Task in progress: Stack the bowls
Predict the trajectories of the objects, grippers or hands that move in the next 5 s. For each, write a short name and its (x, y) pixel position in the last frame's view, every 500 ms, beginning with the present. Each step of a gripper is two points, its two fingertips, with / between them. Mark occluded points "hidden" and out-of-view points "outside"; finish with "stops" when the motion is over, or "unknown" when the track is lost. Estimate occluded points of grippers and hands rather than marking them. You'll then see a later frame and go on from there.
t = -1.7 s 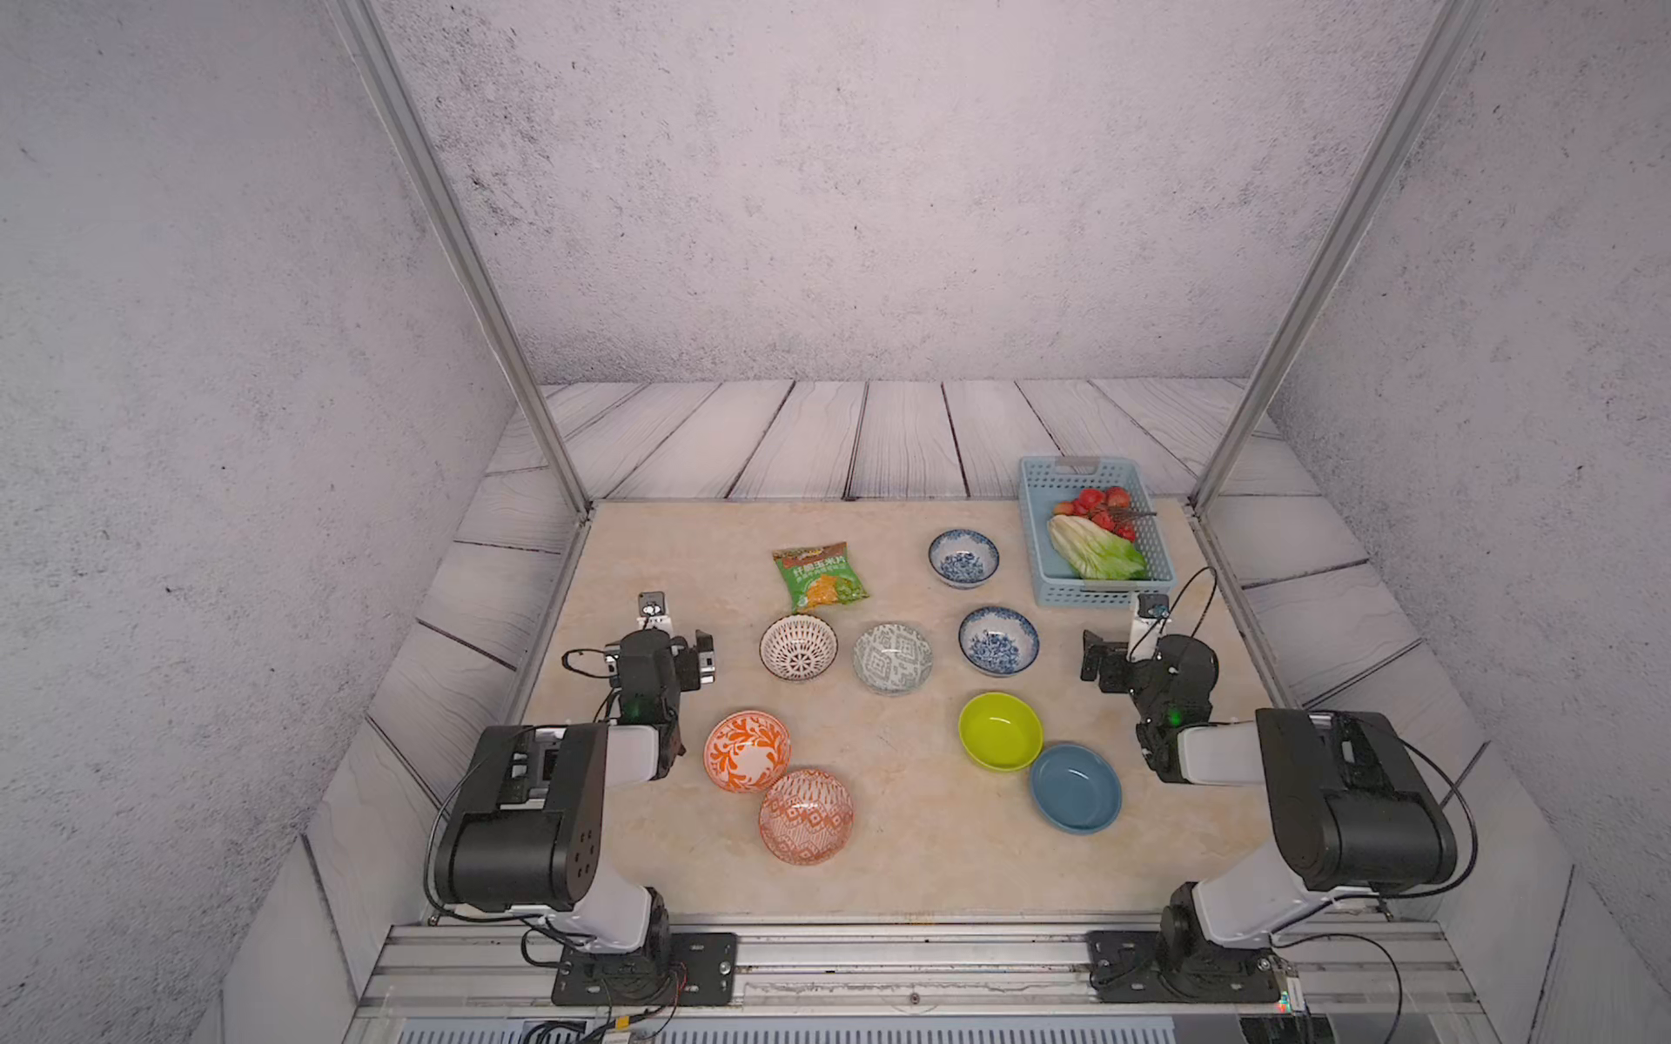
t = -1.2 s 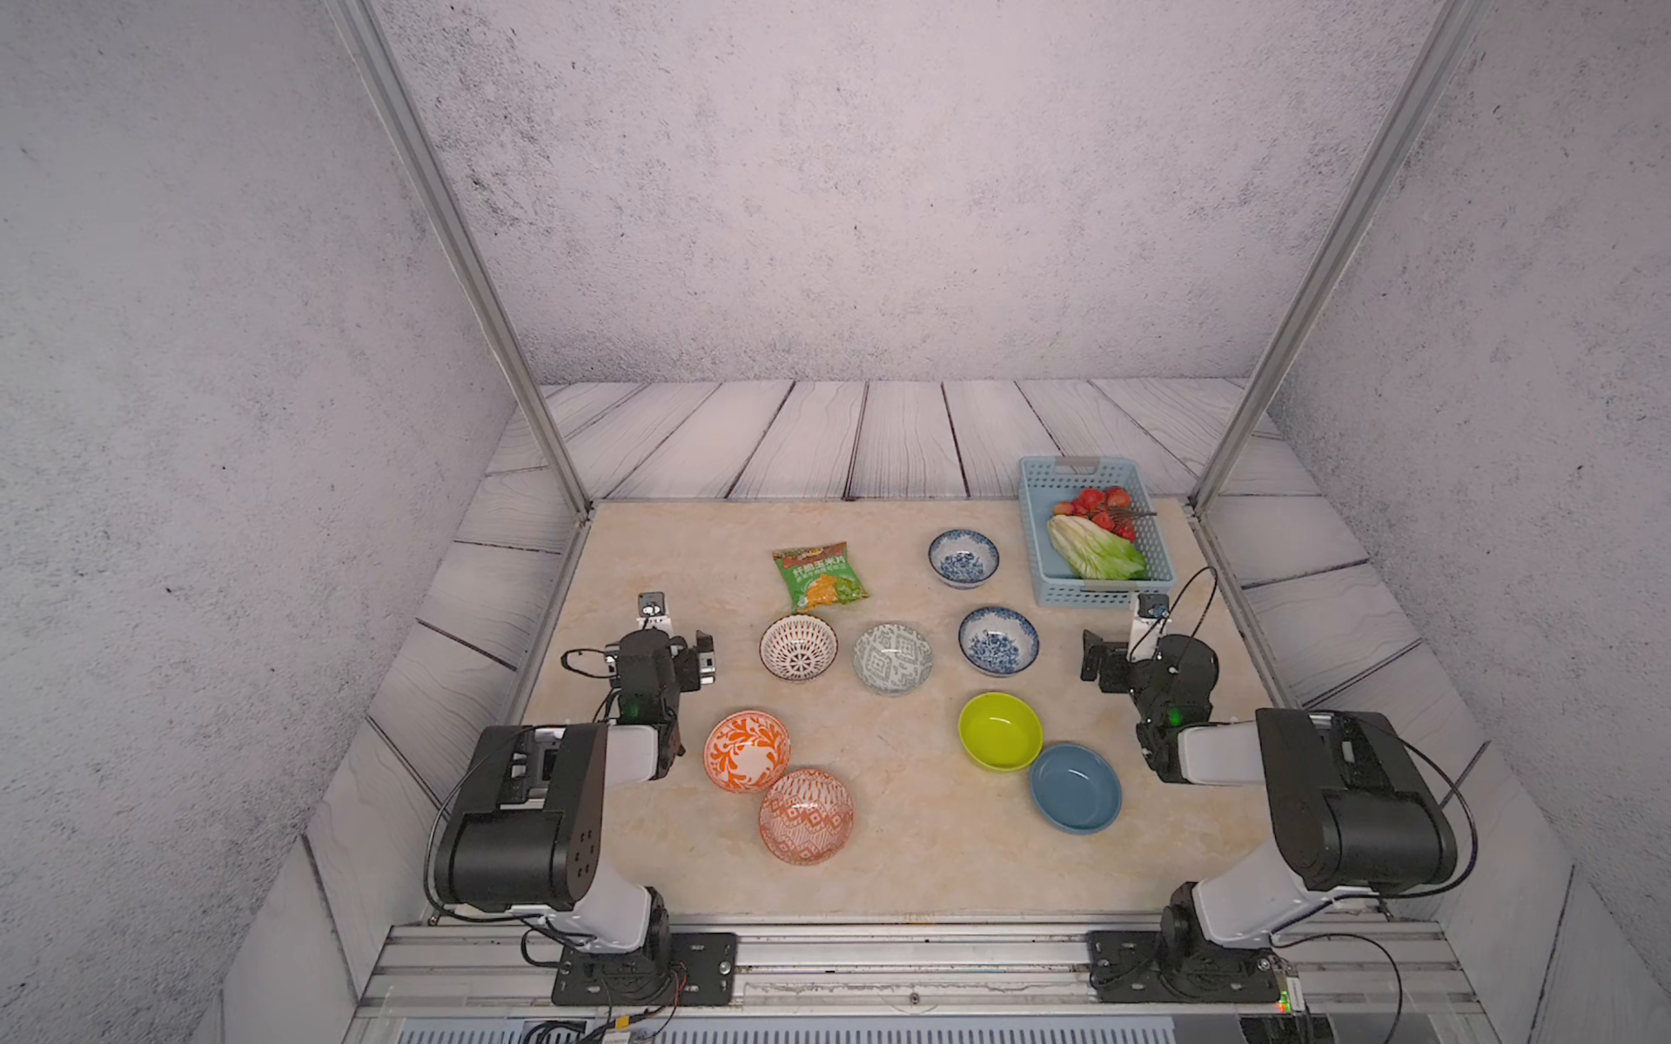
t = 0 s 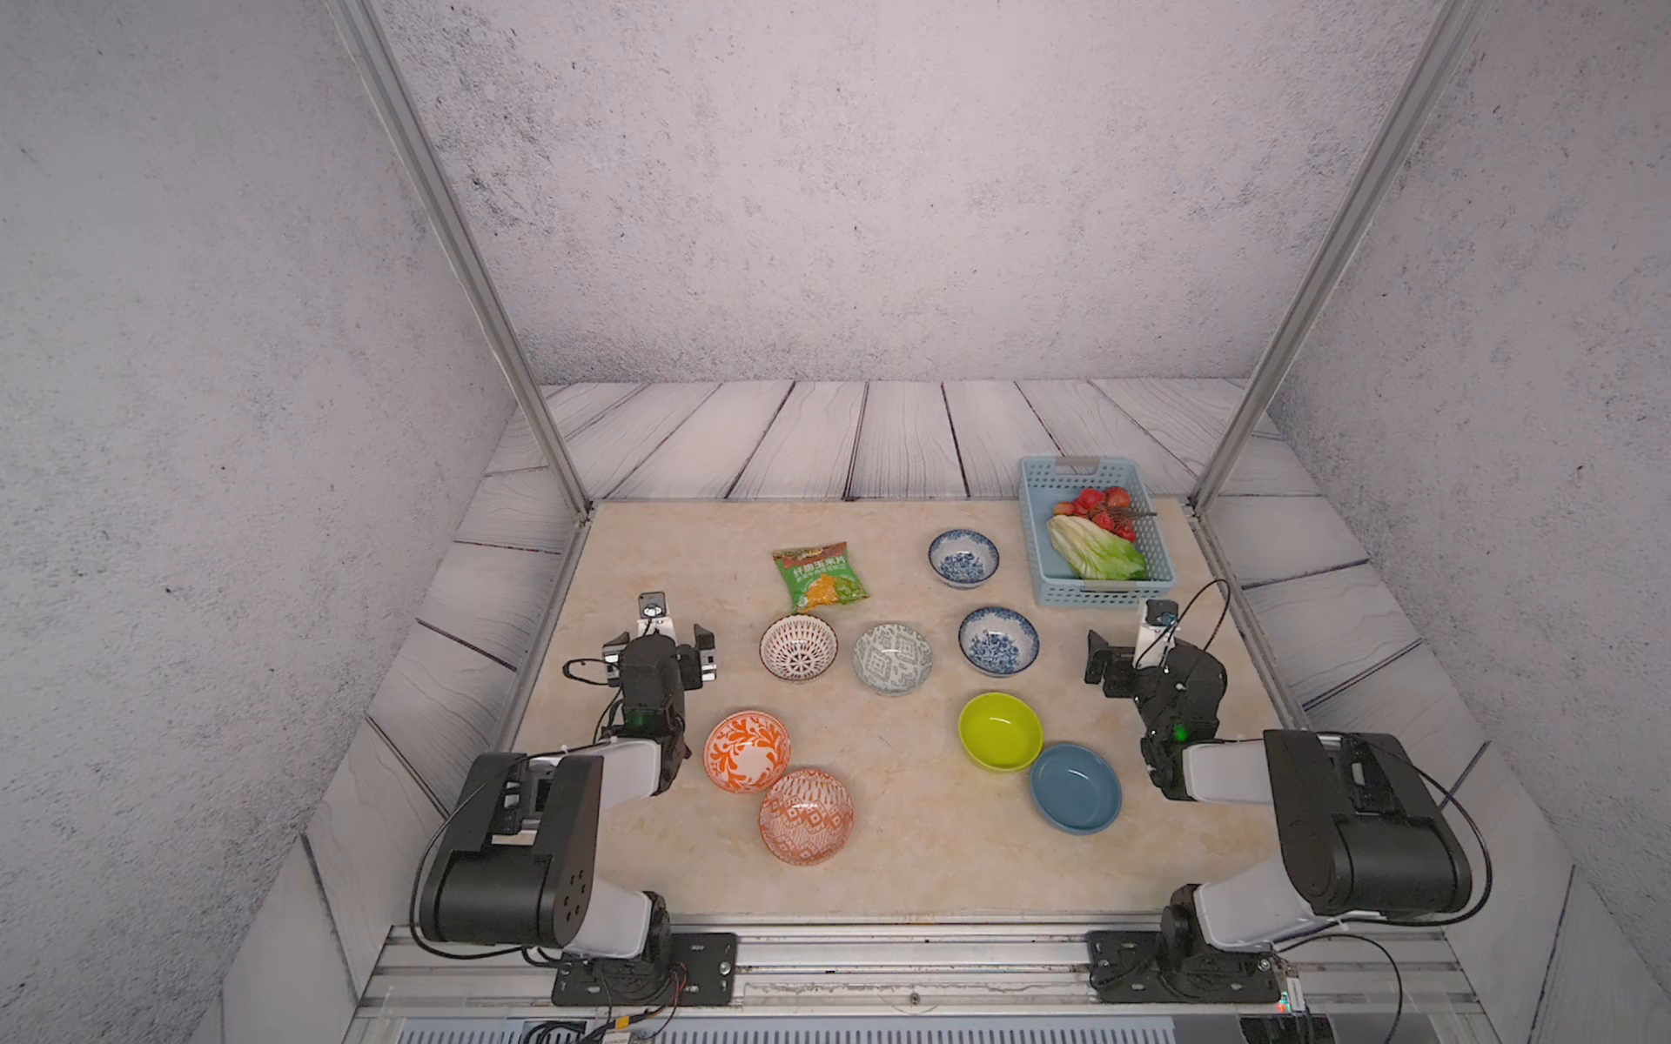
white bowl with brown lattice pattern: (799, 647) (799, 647) (799, 647) (799, 647) (799, 647) (801, 649) (816, 656) (822, 660) (833, 658) stops
robot's left gripper: (628, 637)/(694, 629) (608, 626)/(676, 612) (618, 578)/(690, 556) (694, 615)/(747, 598) (744, 651)/(779, 642) (762, 659)/(770, 657) (783, 662)/(785, 662) (783, 665)/(803, 661) (793, 662)/(819, 655) (791, 662)/(825, 651) (752, 674)/(809, 653)
robot's right gripper: (1091, 635)/(1155, 637) (1100, 613)/(1168, 615) (1044, 599)/(1086, 619) (989, 644)/(1035, 658) (978, 648)/(1024, 658) (975, 649)/(1019, 659) (971, 649)/(1015, 658) (964, 646)/(1008, 654) (948, 644)/(975, 649) (946, 675)/(973, 681) (949, 670)/(967, 676)

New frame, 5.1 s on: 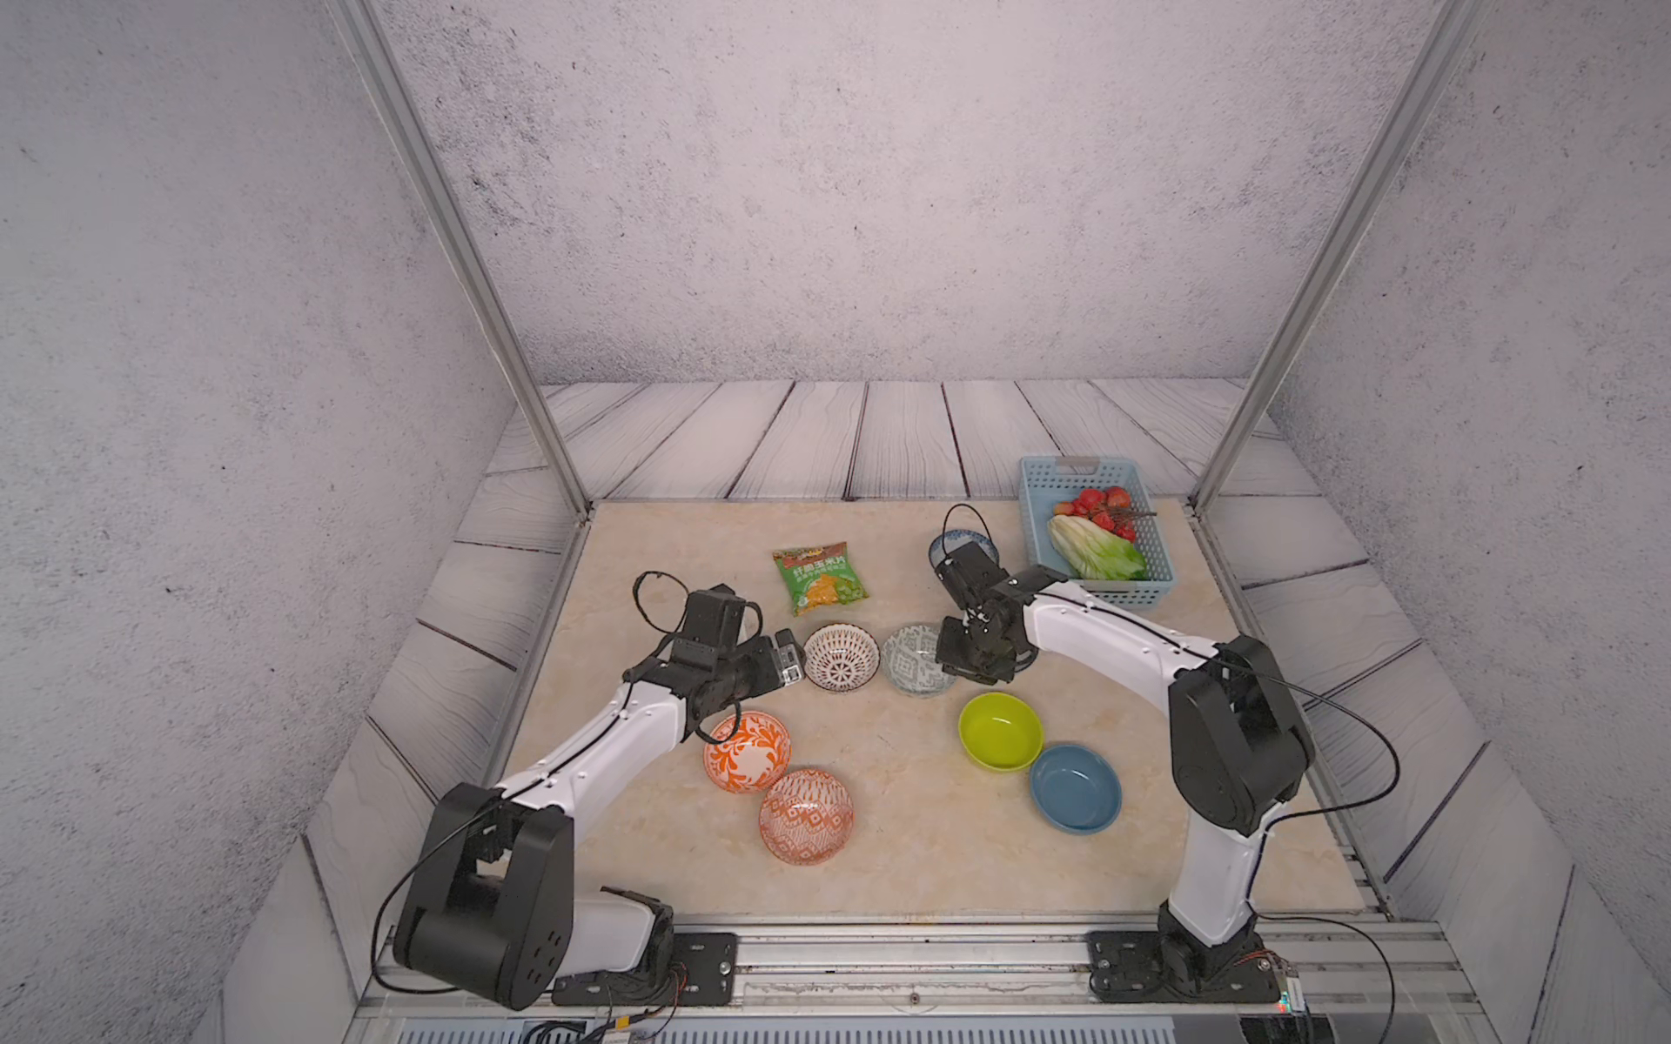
grey-green patterned bowl: (919, 658) (919, 658) (923, 660) (898, 654) (853, 644) stops
robot's right gripper: (948, 669)/(966, 674) (950, 673)/(958, 676) (952, 667)/(953, 668) (959, 637)/(960, 638) (893, 622)/(894, 623) (865, 644)/(866, 644) (861, 643)/(862, 643) (863, 648)/(865, 648) (864, 650)/(872, 650) (870, 652)/(873, 652) (878, 648)/(880, 648)

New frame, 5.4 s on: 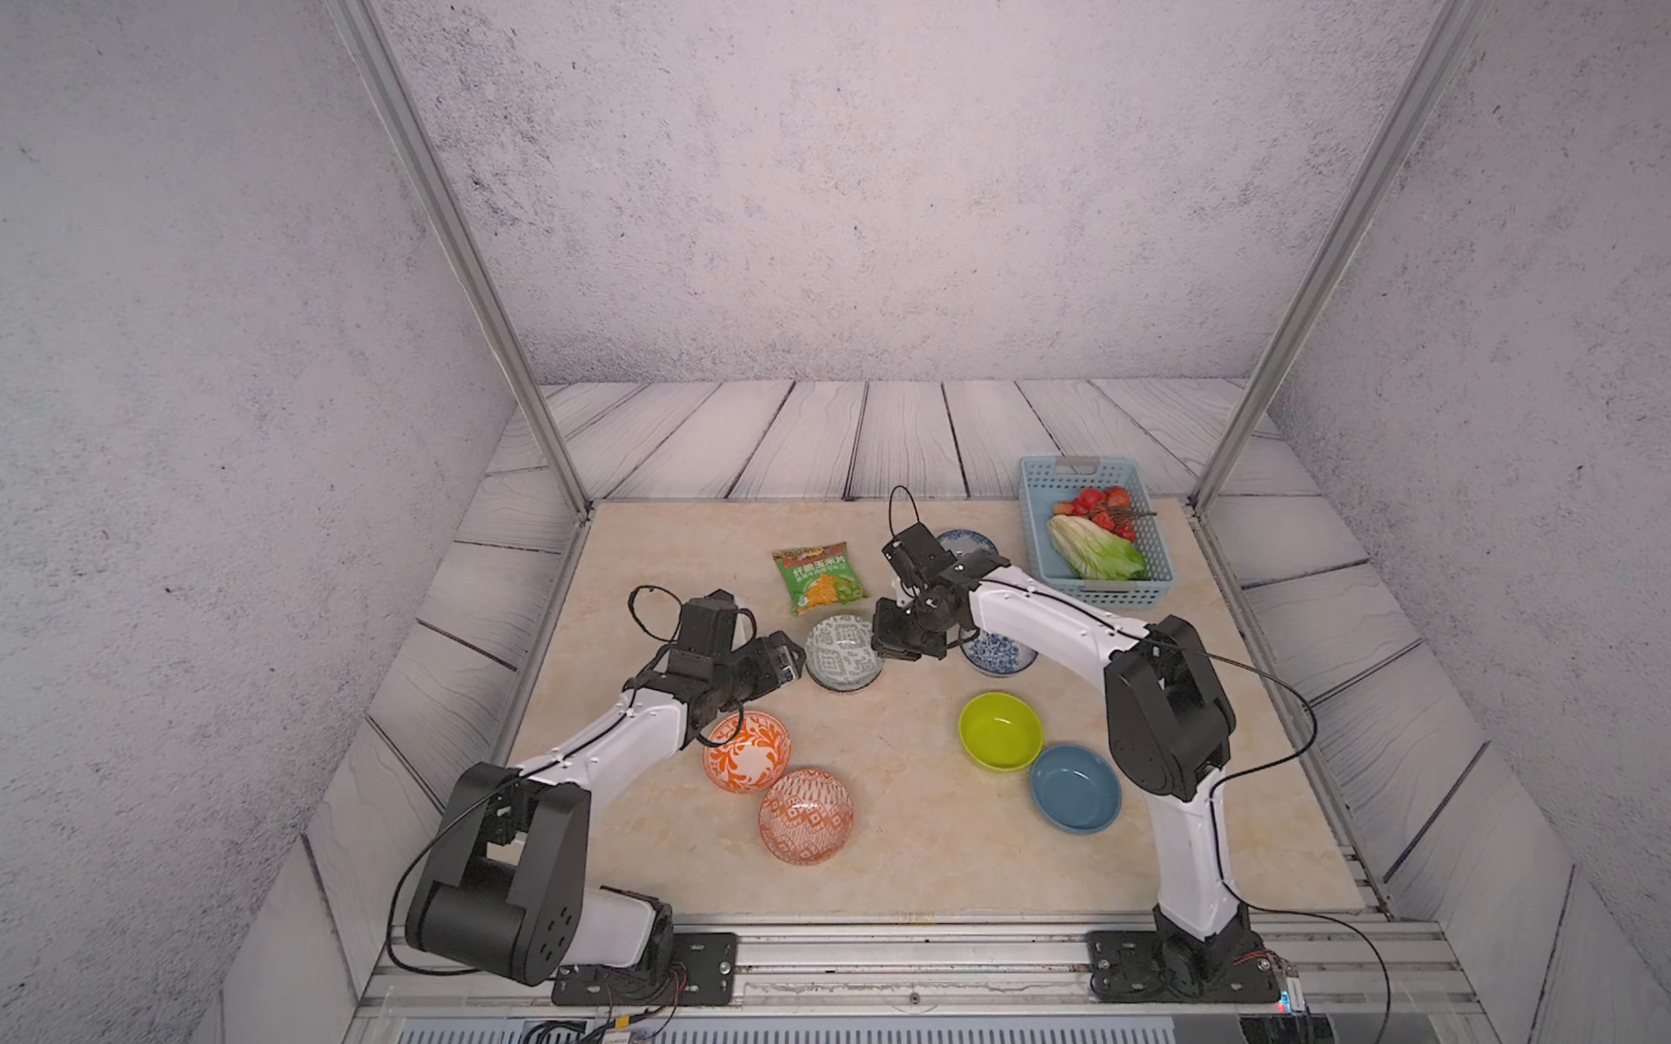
blue and white floral bowl: (997, 639) (997, 639) (997, 639) (997, 639) (997, 639) (995, 639) (978, 643) (944, 651) (932, 660) stops
robot's right gripper: (878, 652)/(880, 652) (871, 652)/(885, 656) (901, 626)/(926, 632) (1024, 636)/(1058, 656) (1021, 638)/(1054, 657) (1023, 654)/(1039, 663) (1014, 656)/(1016, 657) (977, 660)/(978, 661) (962, 669)/(964, 670) (953, 666)/(967, 671) (956, 618)/(995, 630)

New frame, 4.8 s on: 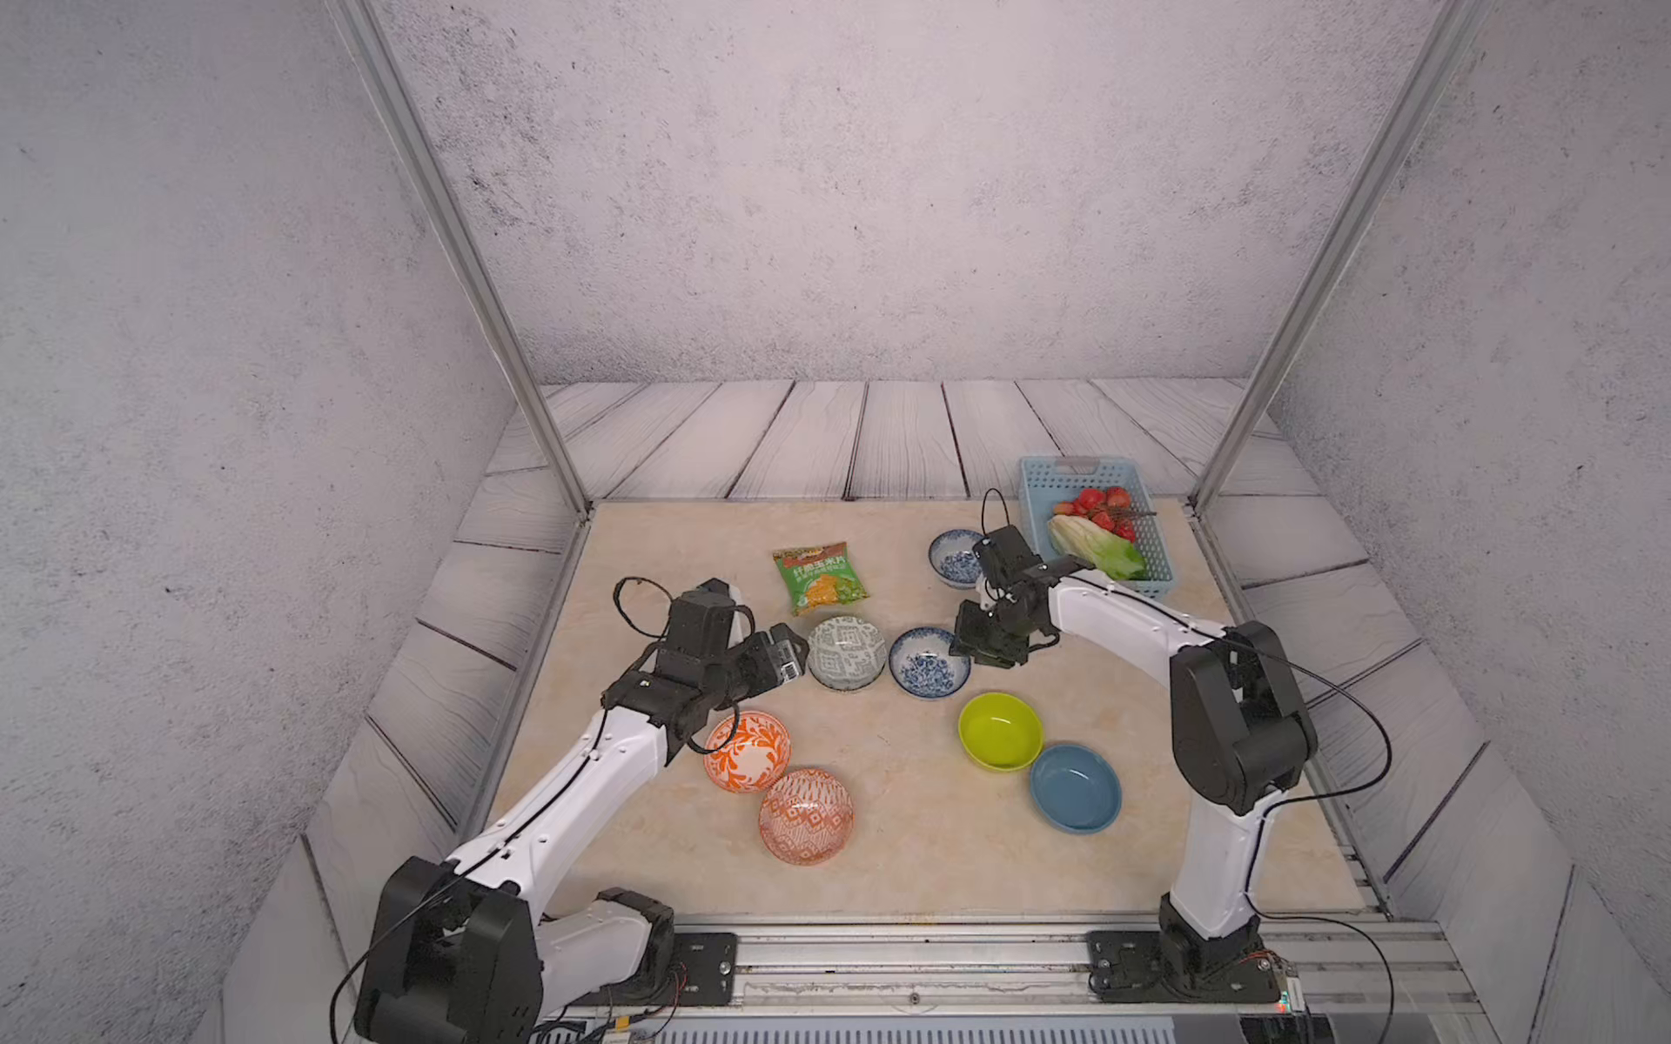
blue and white floral bowl: (963, 556) (963, 556) (963, 556) (963, 556) (958, 559) (952, 566) (953, 576) (953, 589) (942, 613) (931, 636) (926, 651)
robot's right gripper: (950, 651)/(973, 659) (981, 558)/(1020, 573) (983, 552)/(1010, 565) (977, 564)/(994, 574) (974, 573)/(989, 581) (976, 574)/(977, 575) (982, 592)/(984, 593) (983, 607)/(984, 608) (968, 648)/(969, 648) stops

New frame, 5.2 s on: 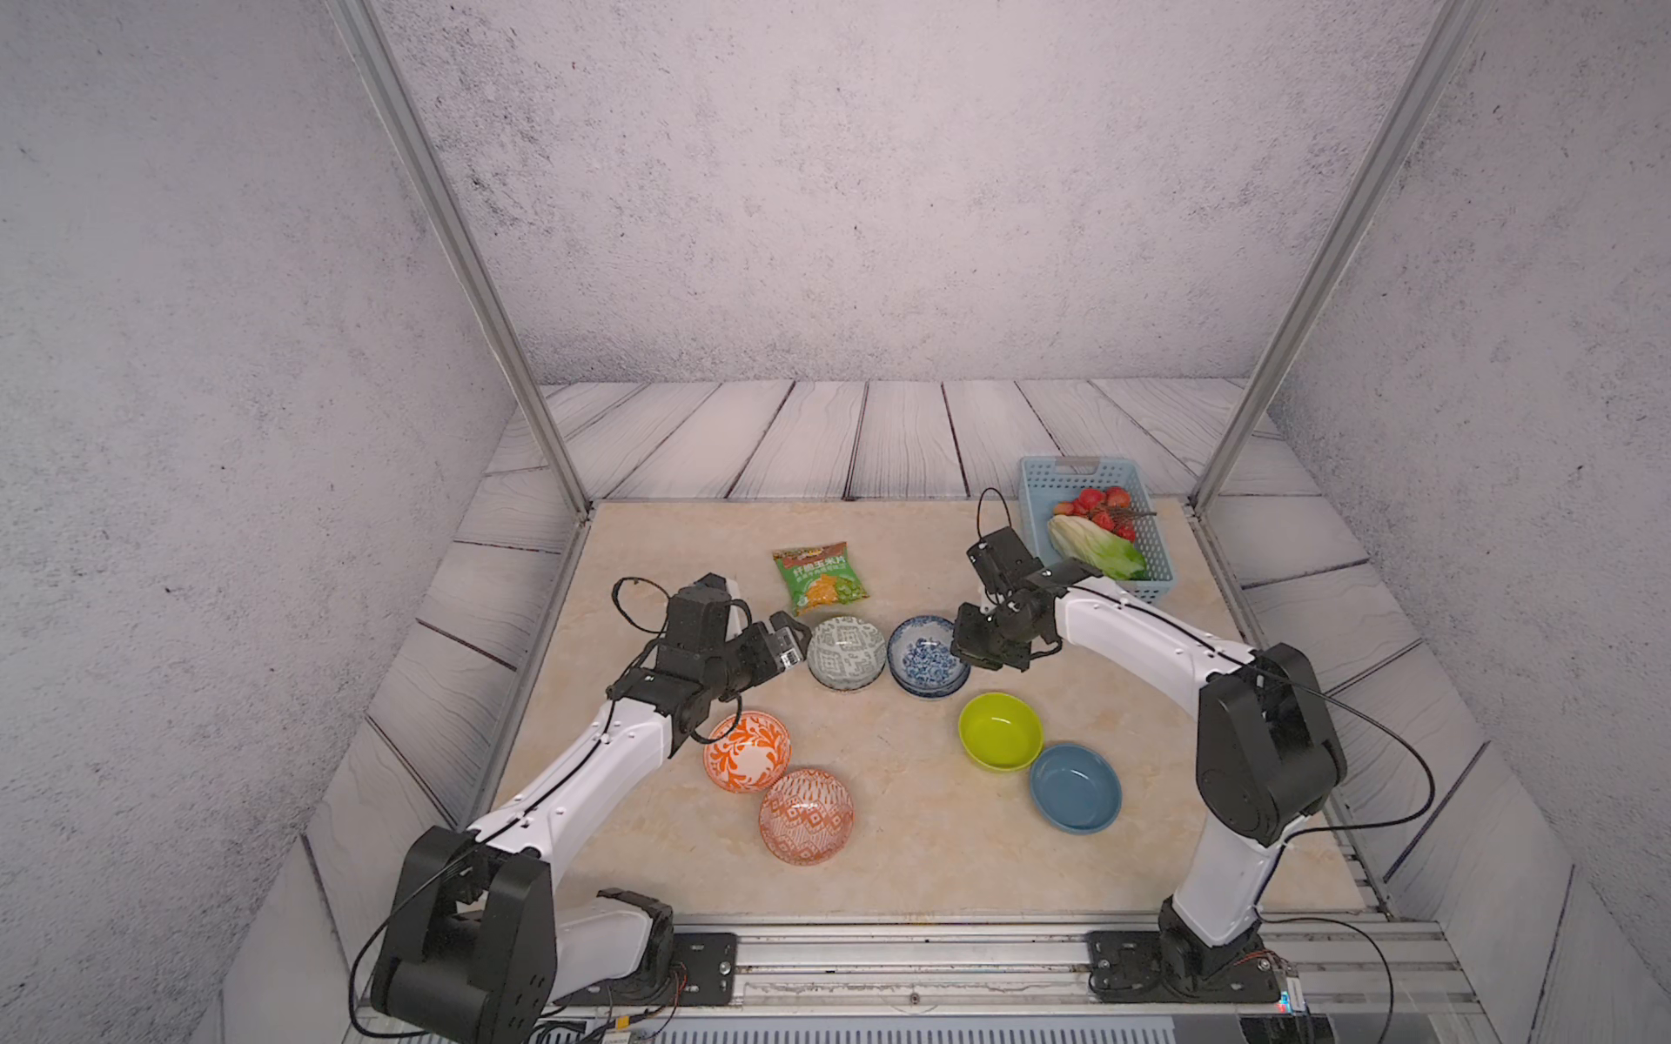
robot's left gripper: (759, 660)/(808, 632) (760, 660)/(808, 632) (760, 661)/(808, 633) (760, 661)/(808, 634) (760, 662)/(808, 634) (760, 662)/(808, 634) (736, 675)/(787, 644) (692, 730)/(745, 699) (689, 760)/(741, 726) stops
robot's right gripper: (960, 659)/(961, 660) (960, 665)/(962, 666) (956, 658)/(969, 662) (963, 660)/(965, 660) (963, 660)/(964, 660) (964, 659)/(965, 659) (965, 625)/(1012, 642) (974, 627)/(1025, 649) (878, 757)/(923, 755) (848, 803)/(878, 798) (838, 810)/(853, 807)

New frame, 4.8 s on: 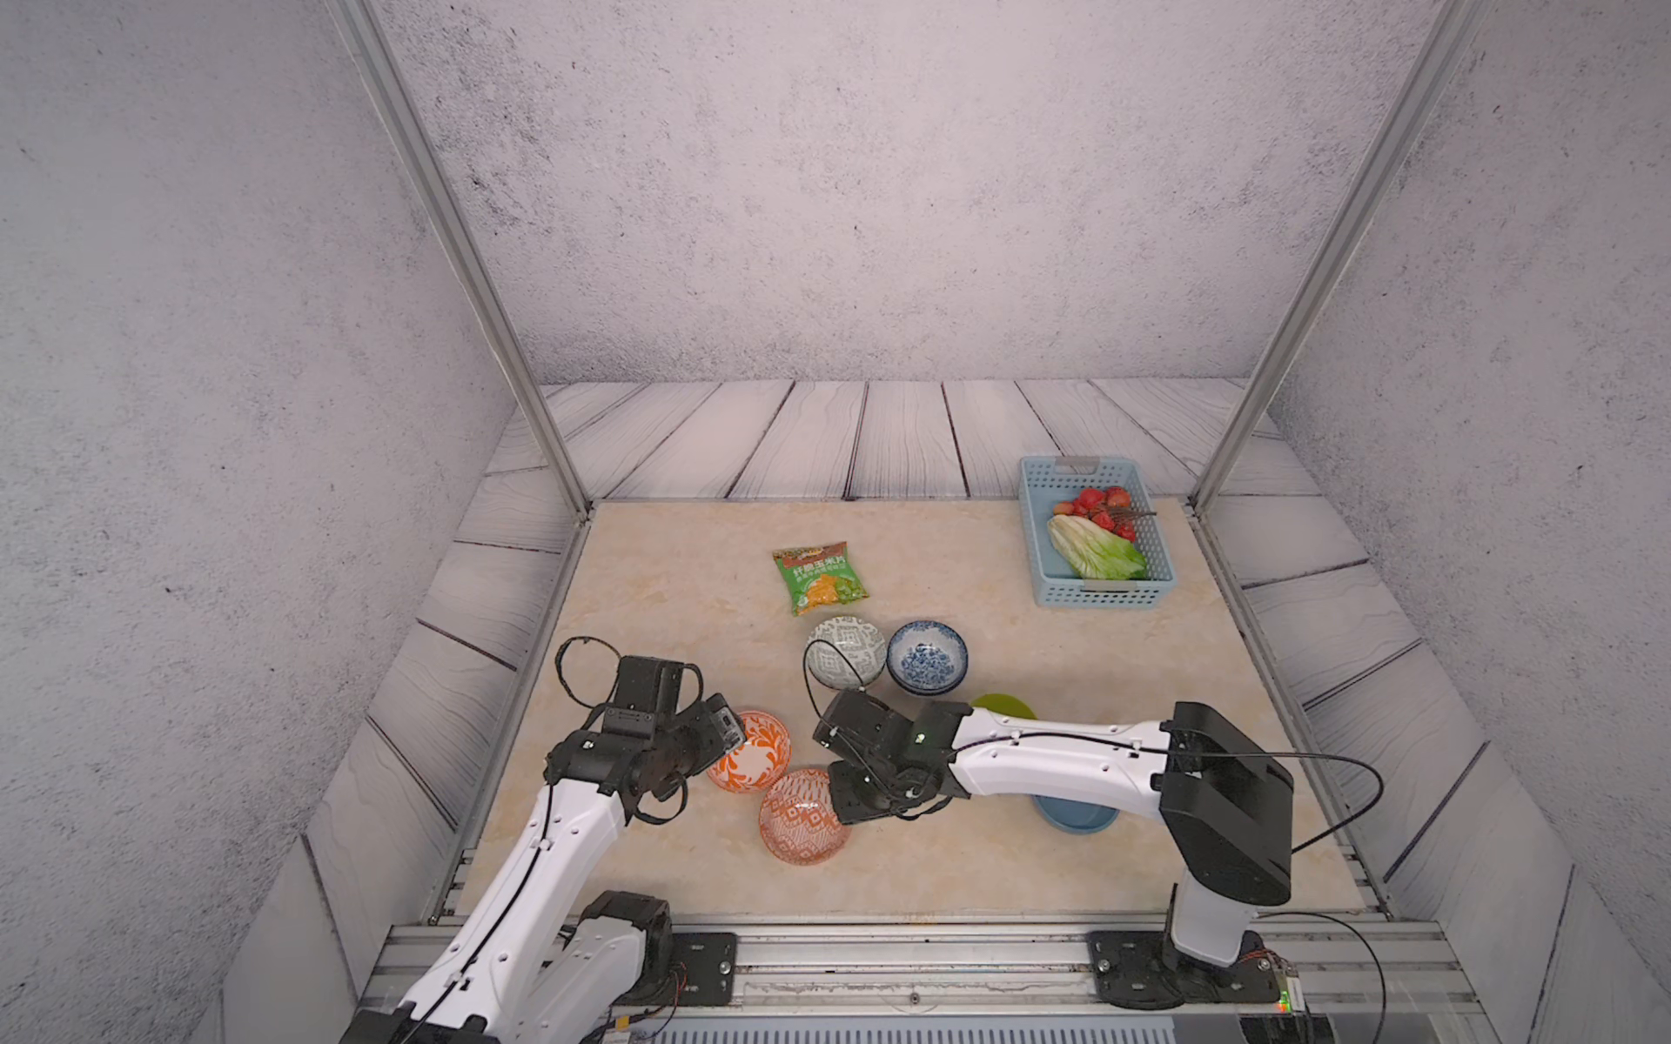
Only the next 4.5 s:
red geometric patterned bowl: (807, 814) (807, 817) (822, 793) (834, 760) (840, 741) stops
robot's left gripper: (692, 761)/(740, 725) (694, 759)/(741, 723) (694, 757)/(739, 720) (695, 753)/(738, 716) (698, 753)/(738, 715) (697, 754)/(737, 716) (694, 765)/(730, 730) (686, 787)/(714, 758) (697, 787)/(713, 772) (703, 786)/(720, 770)
robot's right gripper: (834, 807)/(859, 802) (846, 806)/(847, 805) (880, 770)/(882, 770) (879, 748)/(880, 748) (876, 739)/(877, 739) (874, 737)/(887, 737) (885, 729)/(912, 729) (922, 708)/(984, 710) (959, 696)/(1030, 706) (952, 699)/(1023, 707)

